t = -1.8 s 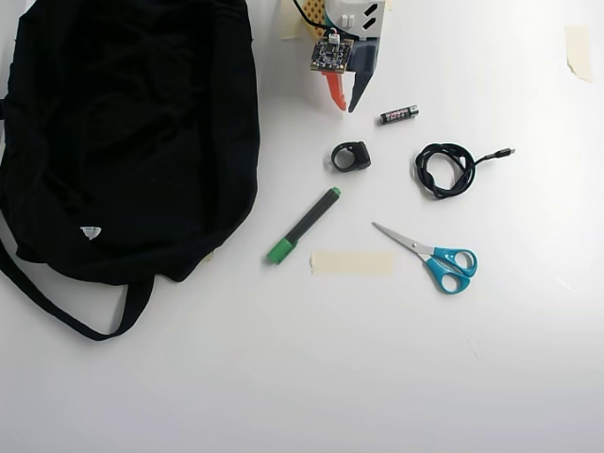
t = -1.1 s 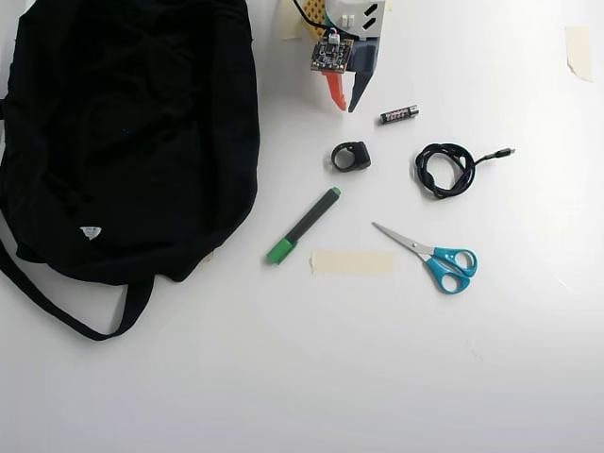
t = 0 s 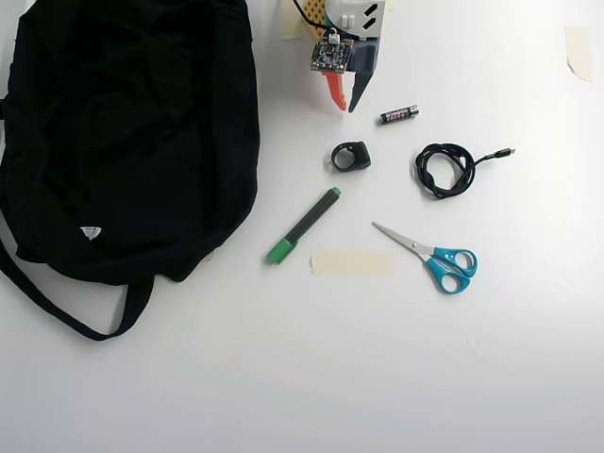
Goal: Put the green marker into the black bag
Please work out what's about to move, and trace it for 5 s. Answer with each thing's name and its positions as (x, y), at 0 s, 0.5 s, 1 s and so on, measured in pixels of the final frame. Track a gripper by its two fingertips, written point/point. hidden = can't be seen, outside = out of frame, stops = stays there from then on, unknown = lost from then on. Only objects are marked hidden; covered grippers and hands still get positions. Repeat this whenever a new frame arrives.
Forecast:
gripper: (350, 111)/(350, 111) (350, 111)/(350, 111) (350, 111)/(350, 111) (351, 108)/(351, 108) (360, 121)/(360, 121) (352, 190)/(352, 190) (360, 251)/(360, 251) (381, 289)/(381, 289) (377, 293)/(376, 293) (371, 293)/(371, 293) (363, 293)/(363, 293)

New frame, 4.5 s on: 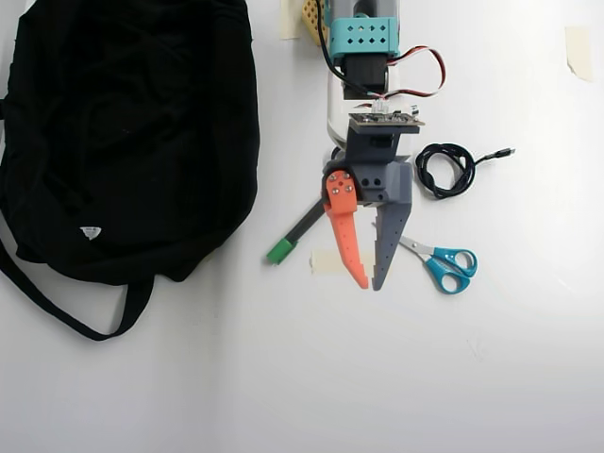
gripper: (371, 293)/(371, 293) (363, 293)/(363, 293) (347, 275)/(347, 275) (329, 228)/(329, 228) (325, 204)/(325, 204) (326, 203)/(326, 203) (327, 199)/(325, 200) (327, 196)/(310, 204) (327, 199)/(310, 207) (325, 210)/(308, 217) (316, 220)/(299, 227)

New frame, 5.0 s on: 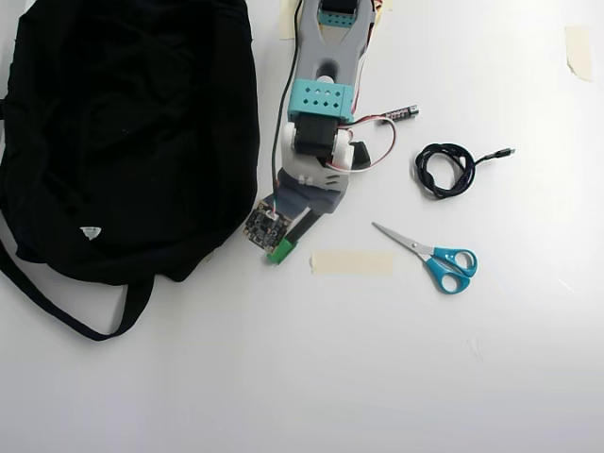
gripper: (316, 220)/(299, 227) (314, 220)/(297, 226) (319, 225)/(303, 232) (328, 228)/(305, 239) (330, 232)/(307, 244) (330, 234)/(307, 246) (328, 235)/(305, 246) (323, 235)/(310, 242) (323, 235)/(314, 240) stops

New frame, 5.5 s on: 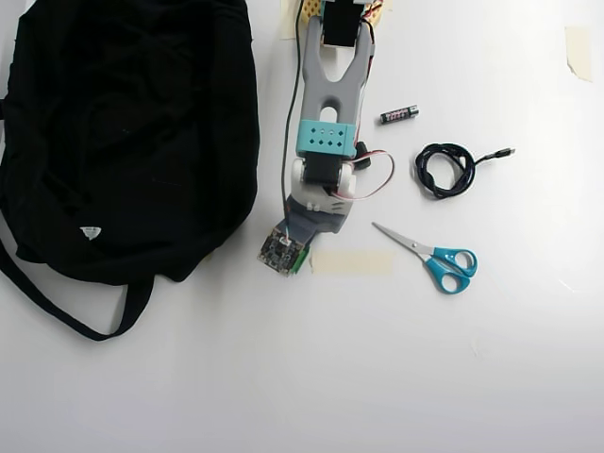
green marker: (314, 227) (315, 229) (317, 228) hidden (328, 216) (331, 197) (337, 183) hidden hidden (271, 136) (235, 121)
gripper: (323, 235)/(318, 237) (323, 235)/(318, 237) (324, 234)/(319, 237) (325, 228)/(319, 231) (325, 222)/(320, 226) (327, 206)/(322, 211) (332, 196)/(327, 201) (335, 177)/(330, 181) (329, 167)/(324, 171) (295, 159)/(289, 162) (229, 137)/(221, 138)

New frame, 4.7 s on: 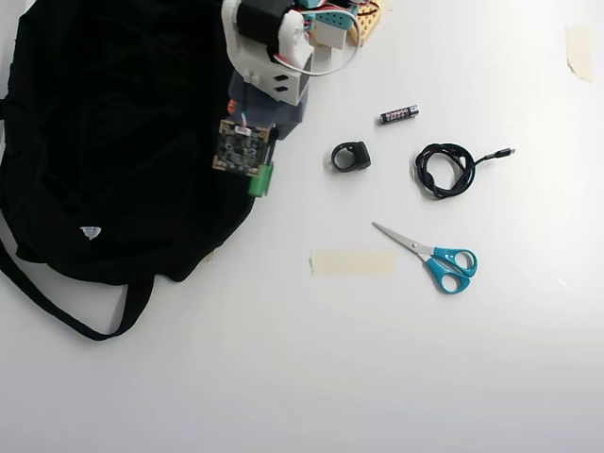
green marker: (271, 136) (212, 112) (159, 71) (127, 43) (155, 100) stops
gripper: (272, 152)/(265, 154) (214, 128)/(206, 128) (138, 74)/(130, 71) (125, 53)/(118, 48) (125, 52)/(106, 40) (147, 83)/(147, 83) (282, 178)/(282, 178) (328, 173)/(328, 173) (347, 162)/(347, 162) (351, 150)/(350, 150) (336, 136)/(336, 136)

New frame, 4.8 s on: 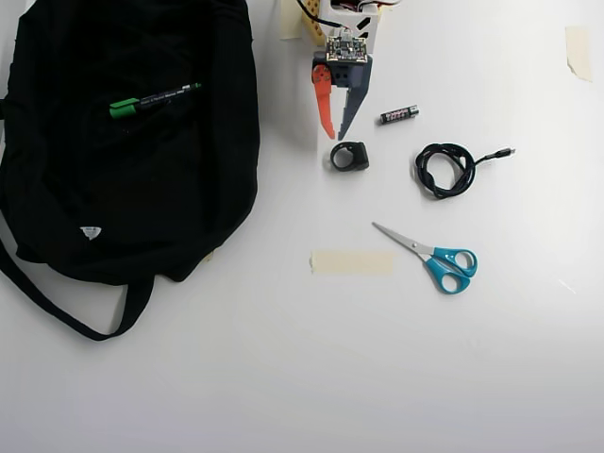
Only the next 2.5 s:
gripper: (336, 142)/(336, 142) (337, 128)/(337, 128) (343, 110)/(343, 110) stops

